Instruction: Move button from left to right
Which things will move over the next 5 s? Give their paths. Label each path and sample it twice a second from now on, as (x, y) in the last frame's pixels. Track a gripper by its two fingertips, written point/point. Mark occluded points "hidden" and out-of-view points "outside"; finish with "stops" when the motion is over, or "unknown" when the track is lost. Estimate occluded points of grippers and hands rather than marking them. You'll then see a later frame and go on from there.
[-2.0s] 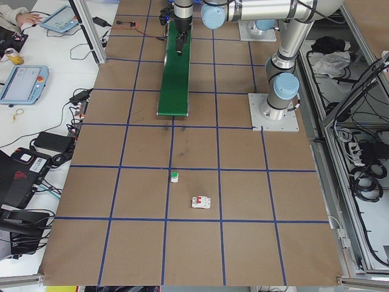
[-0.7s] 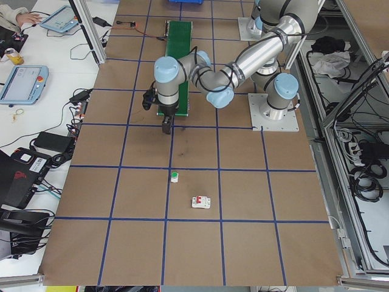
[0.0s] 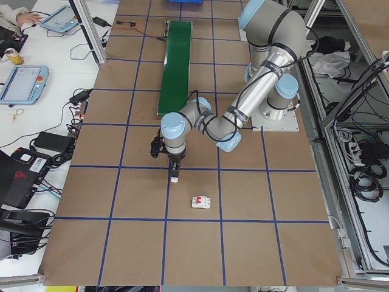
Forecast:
green push button with white base: (174, 177) hidden hidden hidden (171, 169) (164, 136) (163, 116) (165, 99) (167, 101) (169, 102) (170, 96)
robot's left gripper: (176, 173)/(180, 156) (177, 185)/(180, 167) (177, 184)/(179, 170) (175, 175)/(175, 175) (174, 174)/(174, 174) (166, 140)/(166, 140) (162, 99)/(162, 99) (165, 96)/(165, 96) (167, 104)/(168, 103) (168, 108)/(169, 95) (169, 96)/(172, 83)

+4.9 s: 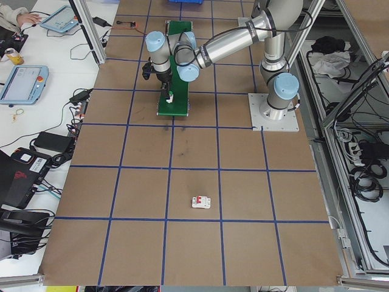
green push button with white base: (170, 97) (170, 90) (171, 83) (171, 76) (172, 69) (173, 62) hidden hidden hidden hidden hidden
robot's left gripper: (168, 98)/(171, 85) (174, 78)/(177, 66) (175, 64)/(178, 52) stops
robot's right gripper: outside outside outside outside (175, 2)/outside (174, 13)/(176, 5) (176, 16)/(177, 8) (171, 17)/(174, 10) (166, 20)/(170, 15) (166, 32)/(170, 27) (172, 38)/(174, 35)

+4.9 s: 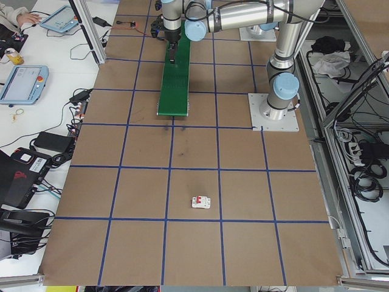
robot's right gripper: (171, 38)/(174, 34) (177, 35)/(177, 35) (172, 21)/(172, 21) outside outside outside outside outside outside outside outside

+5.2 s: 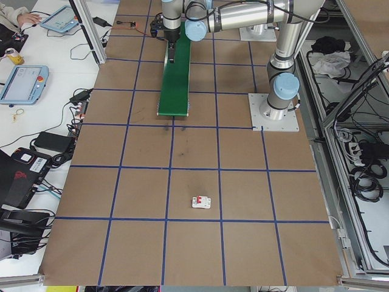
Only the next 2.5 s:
robot's left gripper: (172, 63)/(174, 51) (173, 62)/(174, 50) (180, 55)/(181, 43) (183, 51)/(184, 39) (188, 49)/(189, 37) (189, 50)/(190, 38)

